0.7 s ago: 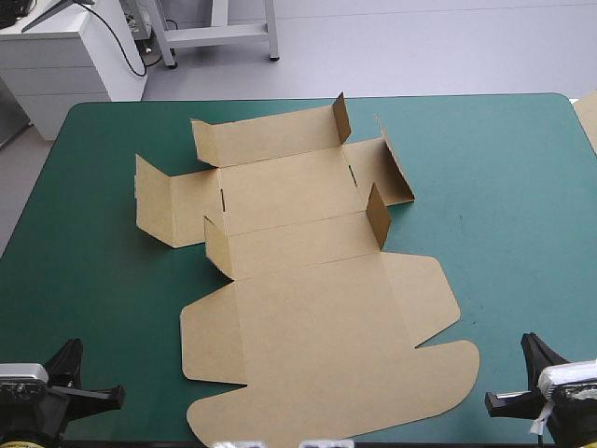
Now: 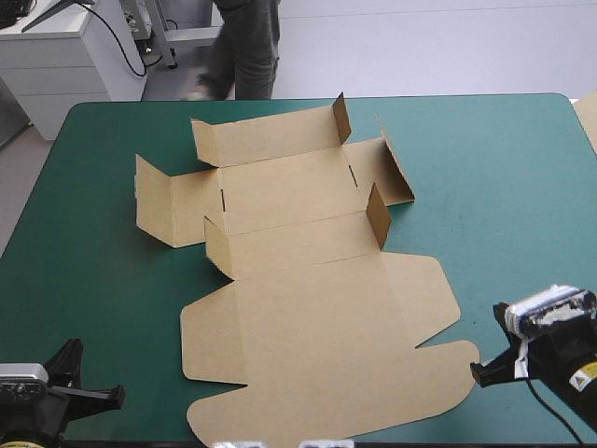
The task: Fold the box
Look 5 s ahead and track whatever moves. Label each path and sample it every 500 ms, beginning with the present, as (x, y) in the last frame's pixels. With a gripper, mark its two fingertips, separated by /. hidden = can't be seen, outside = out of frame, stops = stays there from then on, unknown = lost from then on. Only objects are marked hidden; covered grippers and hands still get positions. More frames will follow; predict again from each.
unfolded cardboard box: (306, 270) (306, 270) (306, 270) (306, 270) (306, 270) (307, 269) (328, 264) (354, 259) (342, 286) stops
left gripper: (71, 340)/(79, 340) (71, 340)/(79, 340) (71, 340)/(79, 340) (71, 340)/(79, 340) (71, 340)/(79, 340) (71, 340)/(79, 340) (71, 340)/(79, 340) (71, 340)/(79, 340) (71, 340)/(79, 340) (69, 333)/(78, 333) (65, 291)/(73, 293)
right gripper: (495, 306)/(504, 303) (455, 270)/(468, 273) (414, 234)/(432, 243) (375, 199)/(396, 214) (376, 202)/(389, 211) (377, 204)/(382, 207) (374, 184)/(378, 184) (361, 158)/(362, 152) (341, 190)/(341, 182) (347, 181)/(351, 162) (380, 132)/(392, 123)

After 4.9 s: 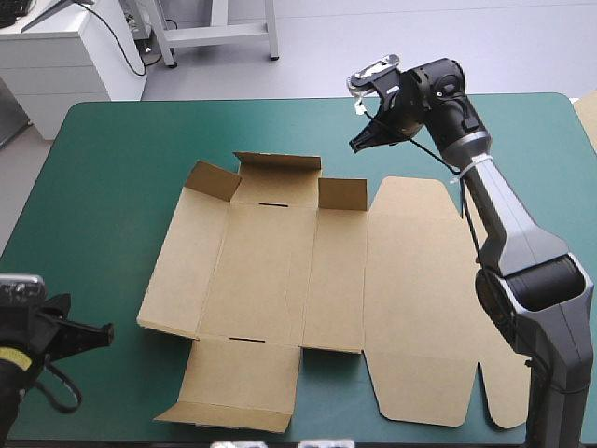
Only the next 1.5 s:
left gripper: (61, 295)/(69, 296) (91, 269)/(94, 275) (120, 248)/(120, 258) (150, 250)/(149, 260)
right gripper: (373, 127)/(385, 118) (424, 160)/(434, 154) (472, 199)/(480, 196) (509, 261)/(517, 257)

